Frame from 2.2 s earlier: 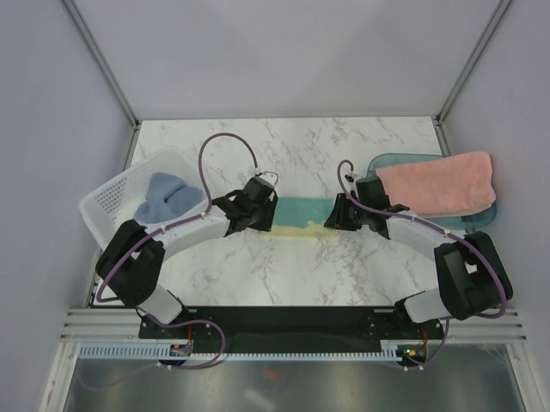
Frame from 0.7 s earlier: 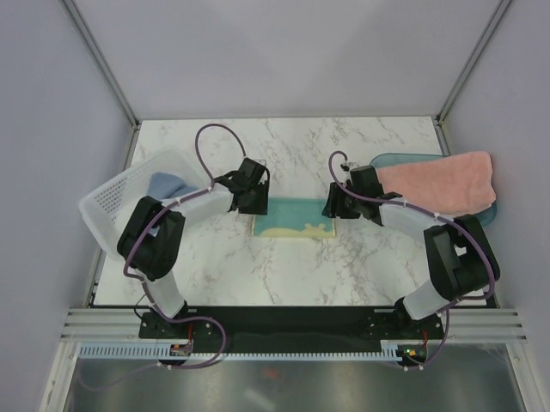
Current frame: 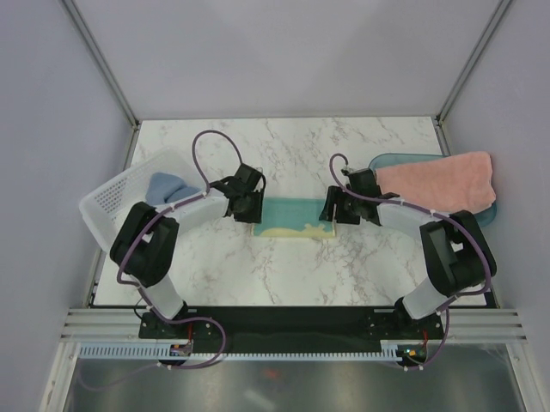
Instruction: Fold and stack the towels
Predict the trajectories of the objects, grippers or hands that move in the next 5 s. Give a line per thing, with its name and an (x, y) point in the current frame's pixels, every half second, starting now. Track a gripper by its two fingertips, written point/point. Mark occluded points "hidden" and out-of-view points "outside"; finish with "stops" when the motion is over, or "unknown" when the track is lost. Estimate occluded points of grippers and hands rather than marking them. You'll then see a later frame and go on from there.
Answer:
green and yellow towel: (294, 218) (294, 218) (294, 219) (316, 205) (343, 190) (376, 179) (405, 172) (417, 175) (421, 177) stops
robot's left gripper: (252, 221)/(260, 221) (252, 226)/(259, 226) (252, 226)/(261, 226) (240, 191)/(254, 190) (227, 201)/(243, 201) (228, 203)/(251, 205) (228, 204)/(251, 205) (229, 205)/(252, 207) (229, 203)/(252, 205) (224, 189)/(247, 190) (213, 187)/(238, 186)
robot's right gripper: (321, 218)/(337, 220) (318, 218)/(330, 219) (324, 223)/(324, 223) (332, 201)/(332, 201) (369, 175)/(369, 175) (409, 168)/(409, 168) (441, 165)/(441, 165) (450, 167)/(450, 167) (450, 164)/(466, 164) (427, 142)/(440, 144) (406, 175)/(413, 177)

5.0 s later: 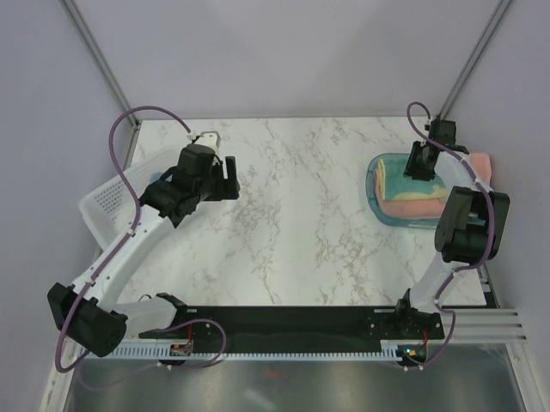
blue bear towel: (168, 199) (168, 199) (168, 199) (169, 202) (169, 191) (203, 183) (282, 241) (282, 251) stops
robot's left gripper: (213, 187)/(238, 186) (212, 188)/(237, 187) (209, 192)/(233, 190) (172, 185)/(196, 177) (166, 208)/(166, 207) (183, 97)/(183, 97) (267, 226)/(274, 224) (246, 219)/(262, 218) (242, 251)/(257, 250) (227, 237)/(241, 231) (186, 194)/(200, 183)
robot's right gripper: (406, 175)/(413, 177) (399, 168)/(402, 170) (385, 162)/(387, 163) (361, 148)/(384, 156) (343, 142)/(366, 144) (338, 144)/(357, 147) (340, 174)/(361, 179) (314, 229)/(324, 228) (313, 244)/(322, 242) (273, 284)/(280, 278) (262, 297)/(270, 289)

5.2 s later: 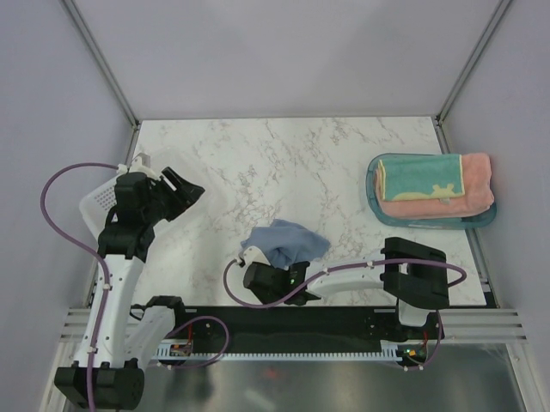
blue bear towel: (282, 251) (284, 248) (287, 246) (290, 243) (300, 240) (306, 239) (307, 239) (307, 239) (307, 239) (305, 234) (299, 206)
robot's left gripper: (188, 199)/(202, 189) (188, 200)/(203, 190) (189, 203)/(204, 193) (205, 210)/(218, 204) (246, 223)/(257, 222) (265, 218)/(276, 222) (271, 216)/(281, 223) (275, 223)/(280, 227) (271, 230)/(276, 234) (270, 226)/(277, 232) (276, 213)/(276, 213)
robot's right gripper: (262, 296)/(270, 288) (263, 294)/(270, 286) (259, 291)/(265, 284) (285, 246)/(285, 246) (325, 221)/(325, 221) (341, 226)/(341, 226) (338, 226)/(338, 226) (338, 226)/(338, 226) (339, 227)/(339, 227) (339, 227)/(339, 227) (337, 209)/(337, 209)

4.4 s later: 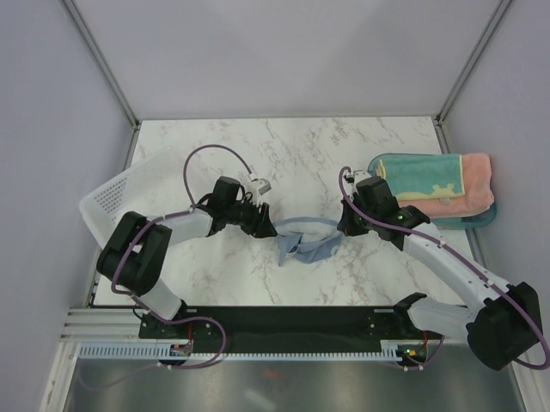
blue bear towel: (307, 239) (300, 212) (294, 184) (296, 185) (301, 193) (297, 185) (296, 186) (294, 191) (296, 191) (294, 188) (285, 187)
robot's left gripper: (269, 228)/(277, 233) (276, 222)/(276, 222) (258, 140)/(258, 140) (262, 184)/(262, 184) (260, 123)/(260, 123) (258, 124)/(258, 124) (266, 119)/(266, 119) (246, 149)/(246, 149) (252, 134)/(252, 134) (255, 116)/(255, 116) (254, 126)/(254, 126)
robot's right gripper: (339, 227)/(339, 227) (339, 224)/(339, 224) (347, 143)/(347, 143) (359, 163)/(359, 163) (341, 114)/(341, 114) (330, 122)/(330, 122) (337, 112)/(337, 112) (350, 144)/(350, 144) (351, 123)/(351, 123) (321, 120)/(321, 120) (320, 125)/(320, 125)

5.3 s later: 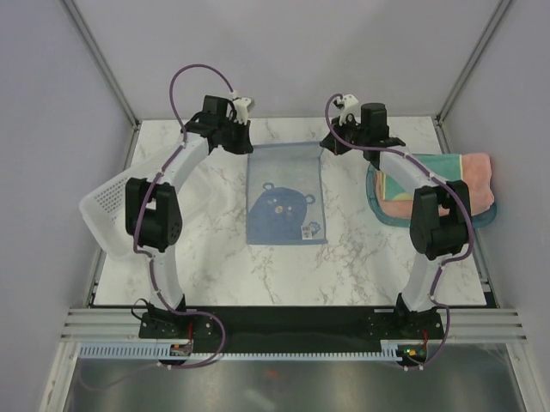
blue bear towel: (285, 194) (286, 207) (286, 210) (286, 212) (287, 213) stops
robot's left gripper: (252, 150)/(252, 150) (256, 182)/(256, 182) (252, 202)/(252, 202) (248, 216)/(248, 216) (250, 223)/(250, 223) (249, 229)/(249, 229) (243, 237)/(250, 239) (238, 235)/(248, 237) (243, 240)/(253, 240) (246, 241)/(253, 241) (249, 243)/(251, 242)
robot's right gripper: (323, 143)/(323, 143) (325, 177)/(325, 177) (327, 202)/(327, 202) (323, 217)/(323, 217) (325, 222)/(325, 222) (325, 227)/(325, 227) (326, 234)/(329, 233) (326, 238)/(334, 237) (325, 239)/(333, 242) stops

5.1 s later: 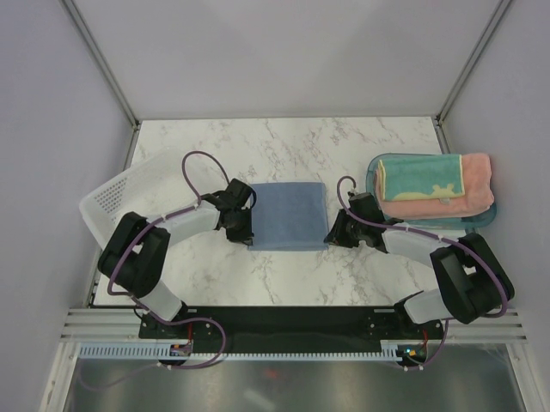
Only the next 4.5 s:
robot's right gripper: (326, 240)/(329, 241) (328, 241)/(328, 241) (327, 239)/(327, 239) (328, 254)/(328, 254) stops

